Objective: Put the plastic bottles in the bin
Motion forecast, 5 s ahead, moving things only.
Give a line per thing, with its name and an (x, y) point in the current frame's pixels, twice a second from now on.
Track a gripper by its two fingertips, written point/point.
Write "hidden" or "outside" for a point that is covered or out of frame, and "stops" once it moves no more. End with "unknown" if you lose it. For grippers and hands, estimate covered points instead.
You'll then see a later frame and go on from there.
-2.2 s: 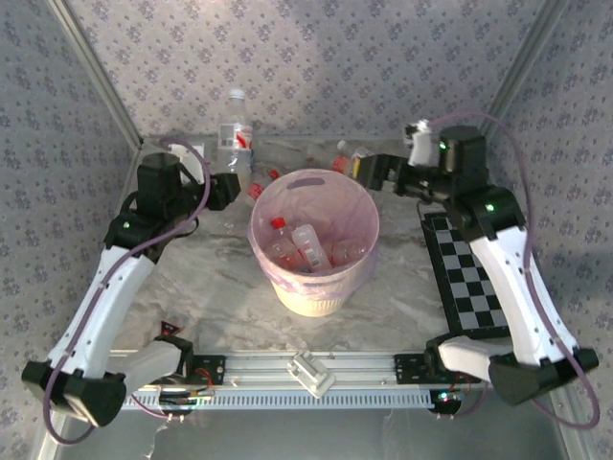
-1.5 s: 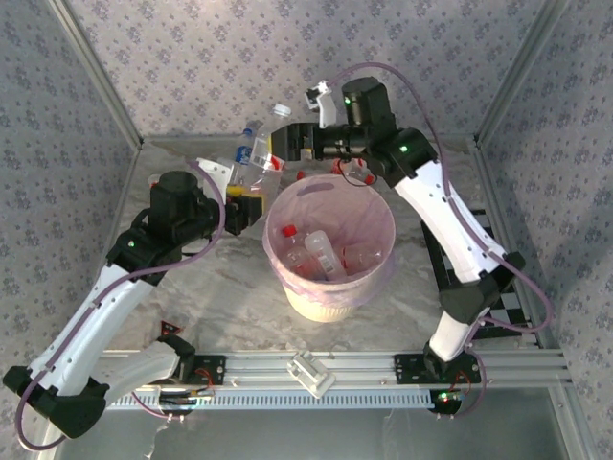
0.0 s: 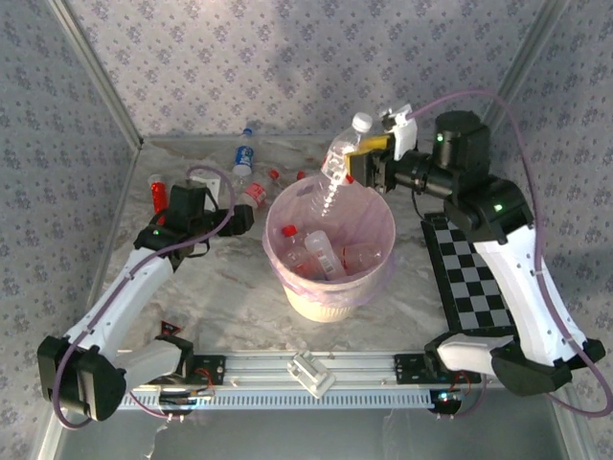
cream bin with pink liner: (329, 246) (326, 247) (323, 249) (325, 251) (332, 257) (337, 264) (331, 263) (330, 263) (329, 266) stops
large clear bottle with white cap: (337, 169) (323, 187) (309, 200) (305, 207) (311, 217) (308, 224) (318, 215) (330, 222) (327, 248) (326, 260) (326, 260)
frosted white bottle: (326, 256) (321, 256) (318, 257) (321, 262) (328, 269) (330, 277) (331, 274) (329, 276) (324, 280) stops
clear bottle with red cap: (297, 253) (293, 255) (290, 257) (292, 260) (298, 267) (300, 273) (297, 276) (297, 278) (293, 282) stops
clear plastic bottle: (360, 257) (357, 257) (354, 257) (356, 257) (361, 262) (363, 267) (361, 265) (361, 272) (359, 284) stops
robot's left gripper: (217, 213)/(248, 212) (220, 218)/(249, 215) (223, 217)/(252, 215) (224, 217)/(252, 215) (225, 217)/(253, 214) (226, 216)/(253, 214) (227, 216)/(255, 214) (227, 216)/(255, 214) (227, 217)/(255, 215) (219, 225)/(249, 224) (219, 231)/(250, 232)
robot's right gripper: (347, 156)/(360, 148) (322, 188)/(333, 179) (314, 185)/(323, 176) (310, 197)/(319, 188) (323, 211)/(331, 202) (312, 216)/(321, 208) (325, 193)/(335, 186) (344, 212)/(354, 205) (329, 237)/(339, 228) (326, 221)/(342, 208) (325, 220)/(342, 208)

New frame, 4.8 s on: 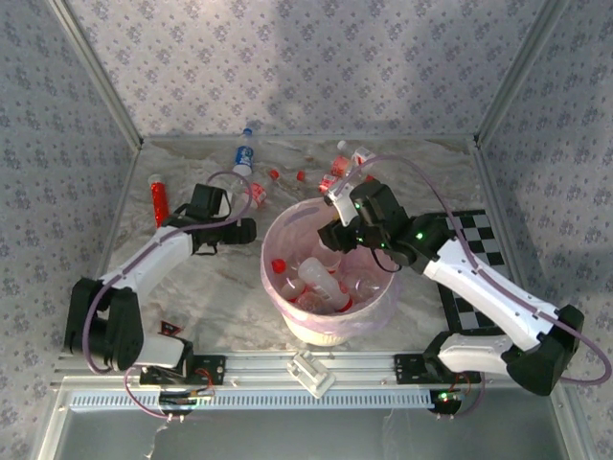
cola bottle with red cap: (255, 194) (255, 194) (252, 194) (246, 190) (223, 172) (210, 162) (226, 171) (243, 180) (285, 182) (338, 188) (347, 207)
robot's left gripper: (220, 232)/(250, 231) (215, 212)/(247, 217) (223, 211)/(245, 219) (229, 217)/(240, 221) (214, 200)/(226, 201) (213, 193)/(225, 194) (242, 208)/(253, 212) (243, 214)/(253, 219) (220, 206)/(254, 223) (225, 209)/(258, 221) (231, 208)/(263, 218)
robot's right gripper: (322, 230)/(334, 220) (350, 207)/(370, 193) (366, 206)/(389, 196) (374, 202)/(398, 195) (351, 194)/(381, 187) (297, 144)/(319, 135) (249, 142)/(273, 131) (250, 139)/(259, 136) (269, 107)/(277, 103) (358, 143)/(368, 135) (335, 172)/(344, 162)

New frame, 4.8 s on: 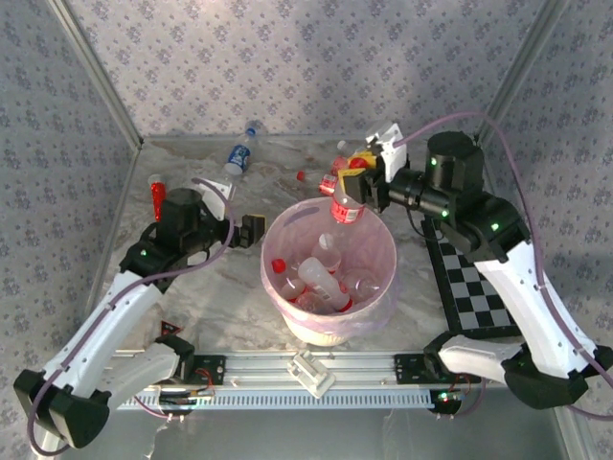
large clear bottle with white cap: (326, 260) (327, 257) (326, 256) (320, 254) stops
cola bottle with red cap: (347, 206) (348, 207) (352, 210) (348, 229) (344, 246) (345, 252) (347, 261) stops
robot's left gripper: (230, 207)/(262, 218) (232, 208)/(264, 217) (234, 208)/(265, 215) (232, 207)/(263, 212) (227, 206)/(259, 209) (220, 206)/(253, 206) (214, 192)/(246, 190) (217, 169)/(247, 170) (222, 183)/(241, 184) (217, 187)/(231, 187) (229, 193)/(243, 195)
robot's right gripper: (341, 172)/(350, 162) (336, 175)/(345, 164) (347, 177)/(356, 166) (335, 200)/(343, 191) (325, 221)/(332, 212) (325, 226)/(335, 213) (329, 208)/(345, 191) (358, 217)/(383, 200) (372, 219)/(399, 207) (376, 216)/(401, 206) (345, 165)/(373, 158)

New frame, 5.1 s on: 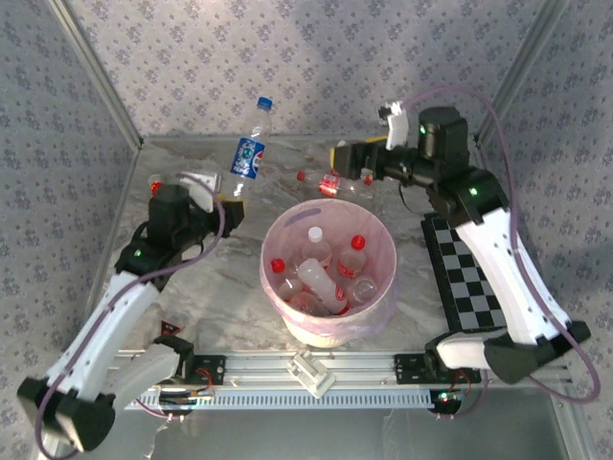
cream bin with pink liner: (329, 272) (329, 272) (329, 272) (329, 272) (329, 272) (329, 272) (329, 272) (327, 273) (321, 274) (318, 268) (304, 248)
large clear bottle with white cap: (316, 253) (316, 253) (316, 253) (316, 253) (316, 253) (315, 253) (311, 255) (305, 259) (300, 261) (299, 254) (282, 238)
cola bottle with red cap: (351, 262) (351, 262) (351, 262) (351, 262) (351, 262) (351, 262) (354, 265) (356, 269) (353, 275) (351, 267) (330, 239)
Pepsi bottle with blue cap: (248, 155) (257, 171) (258, 173) (275, 170) (317, 160) (349, 159) (340, 199) (333, 230) (326, 248) (324, 251) (306, 230)
frosted white bottle: (322, 286) (322, 286) (322, 286) (322, 286) (322, 286) (322, 286) (322, 286) (321, 287) (315, 287) (313, 278) (299, 255)
clear bottle with red cap: (289, 284) (289, 284) (289, 284) (289, 284) (289, 284) (289, 284) (289, 286) (290, 290) (287, 295) (288, 292) (279, 274)
clear plastic bottle: (361, 290) (361, 290) (361, 290) (361, 290) (361, 290) (361, 290) (361, 291) (359, 294) (352, 300) (349, 289) (337, 258)
robot's left gripper: (227, 199)/(241, 202) (232, 214)/(244, 219) (233, 218)/(245, 223) (233, 219)/(245, 224) (221, 215)/(251, 227) (224, 199)/(252, 209) (265, 203)/(289, 217) (276, 209)/(287, 216) (282, 213)/(284, 214) (278, 210)/(280, 211) (266, 201)/(268, 201)
robot's right gripper: (333, 152)/(362, 146) (267, 129)/(291, 125) (265, 126)/(291, 126) (272, 126)/(279, 127) (296, 108)/(303, 108) (388, 119)/(397, 113) (344, 168)/(351, 161) (325, 201)/(331, 193) (317, 226)/(322, 217) (311, 236)/(315, 227) (312, 222)/(330, 196)

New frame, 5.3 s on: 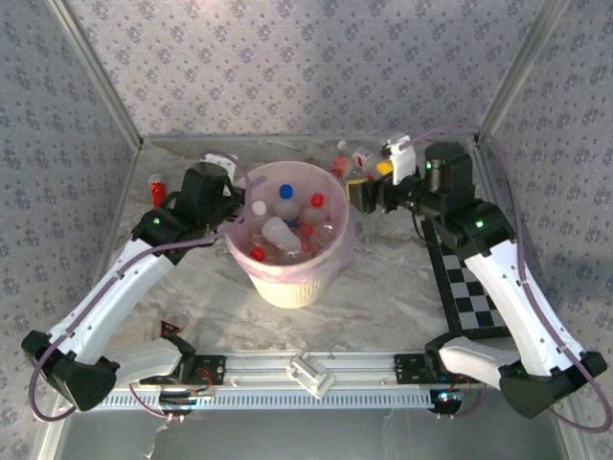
cream bin with pink liner: (290, 233) (256, 222) (255, 222) (256, 224) (262, 229) (283, 240) (301, 246) (304, 247) stops
large clear bottle with white cap: (264, 226) (227, 220) (226, 220) (227, 223) (235, 225) (261, 229) (280, 231) (283, 232) stops
cola bottle with red cap: (310, 218) (273, 203) (271, 203) (273, 205) (281, 211) (308, 226) (327, 233) (330, 234) stops
Pepsi bottle with blue cap: (287, 212) (245, 196) (245, 196) (245, 198) (255, 203) (286, 214) (308, 220) (311, 222) stops
cola bottle with red cap: (334, 186) (334, 186) (334, 187) (334, 193) (355, 165) (368, 137) (319, 159) (281, 184) (275, 186) (292, 204) (303, 217)
clear bottle with white cap: (365, 160) (365, 160) (365, 160) (369, 158) (379, 152) (382, 149) (382, 149) (382, 149) (382, 149) hidden hidden
frosted white bottle: (285, 239) (252, 227) (251, 227) (252, 229) (258, 234) (280, 244) (296, 250) (299, 251) stops
clear bottle with red cap: (269, 259) (243, 249) (243, 249) (245, 252) (248, 257) (263, 265) (276, 270) stops
clear plastic bottle: (323, 236) (288, 217) (288, 216) (289, 217) (295, 226) (317, 245) (333, 255) (337, 256) stops
robot's left gripper: (234, 191)/(236, 191) (191, 191)/(193, 191) (196, 190)/(198, 190) (194, 195)/(196, 195) (199, 196)/(200, 196) (234, 193)/(235, 194) (255, 193)/(256, 193) stops
robot's right gripper: (349, 184)/(377, 168) (386, 165)/(404, 165) (315, 188)/(337, 170) (315, 190)/(331, 176) (323, 165)/(336, 158) (362, 119)/(376, 114) (302, 148)/(310, 131) (268, 177)/(272, 160) (284, 195)/(297, 162) (294, 146)/(311, 128) (281, 167)/(298, 156)

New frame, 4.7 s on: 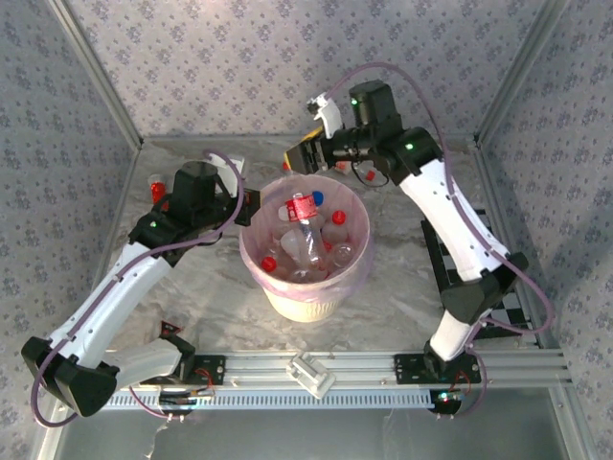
cream bin with pink liner: (306, 247) (306, 248) (306, 248) (306, 248) (308, 249) (308, 249) (300, 238) (290, 233) stops
large clear bottle with white cap: (285, 232) (285, 232) (286, 232) (287, 232) (289, 233) (289, 233) (279, 221) (265, 220) stops
cola bottle with red cap: (332, 235) (332, 235) (333, 235) (333, 235) (335, 239) (335, 239) (324, 218) (309, 213) stops
Pepsi bottle with blue cap: (313, 222) (313, 222) (313, 223) (313, 223) (316, 227) (316, 227) (302, 210) (286, 206) stops
cola bottle with red cap: (304, 217) (303, 218) (306, 223) (309, 229) (308, 243) (309, 242) (299, 227) (289, 224) stops
cola bottle with red cap: (341, 161) (341, 161) (341, 161) (341, 161) hidden hidden (341, 161) (341, 161) (341, 161) (345, 159) (368, 154)
frosted white bottle: (301, 252) (301, 253) (301, 254) (302, 255) (296, 257) (296, 257) (288, 244) (278, 242) stops
clear bottle with red cap: (281, 271) (281, 271) (281, 271) (281, 271) (282, 271) (282, 271) (277, 261) (272, 258) stops
clear plastic bottle: (341, 256) (341, 256) (341, 255) (342, 254) (345, 254) (345, 254) (335, 232) (325, 224) stops
robot's left gripper: (259, 195)/(260, 195) (259, 195)/(260, 195) (259, 195)/(260, 195) (260, 195)/(261, 195) (262, 195)/(263, 195) (263, 195)/(264, 195) (244, 191)/(245, 191) (231, 192)/(232, 192) stops
robot's right gripper: (286, 156)/(304, 143) (278, 172)/(292, 163) (285, 165)/(292, 161) (297, 151)/(302, 148) (284, 208)/(290, 203) (290, 193)/(312, 176) (368, 142)/(390, 133) (358, 171)/(383, 160) (344, 174)/(368, 164) (342, 173)/(360, 166) (374, 187)/(385, 184)

